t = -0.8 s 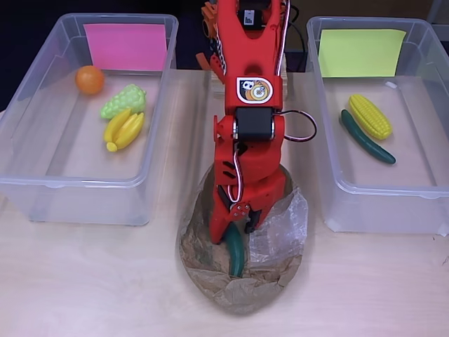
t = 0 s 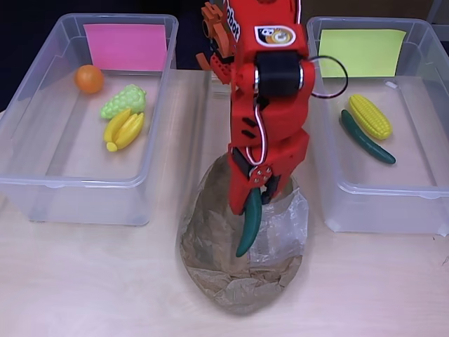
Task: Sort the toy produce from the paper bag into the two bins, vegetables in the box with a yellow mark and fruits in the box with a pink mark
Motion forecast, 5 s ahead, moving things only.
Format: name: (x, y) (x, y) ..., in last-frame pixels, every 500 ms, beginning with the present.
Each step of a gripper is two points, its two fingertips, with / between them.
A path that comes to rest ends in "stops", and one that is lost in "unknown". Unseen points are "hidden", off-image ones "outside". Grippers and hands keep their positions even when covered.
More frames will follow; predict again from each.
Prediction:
dark green toy cucumber: (251, 222) (292, 132) (359, 89) (345, 99) (334, 105) stops
gripper: (266, 202)/(247, 210) (308, 118)/(289, 123) (372, 76)/(357, 82) (366, 86)/(351, 89) (365, 87)/(329, 92) (399, 97)/(365, 111) (369, 121)/(361, 126) (243, 148)/(230, 145) (227, 134)/(217, 129) (250, 138)/(242, 136) (253, 136)/(253, 136)

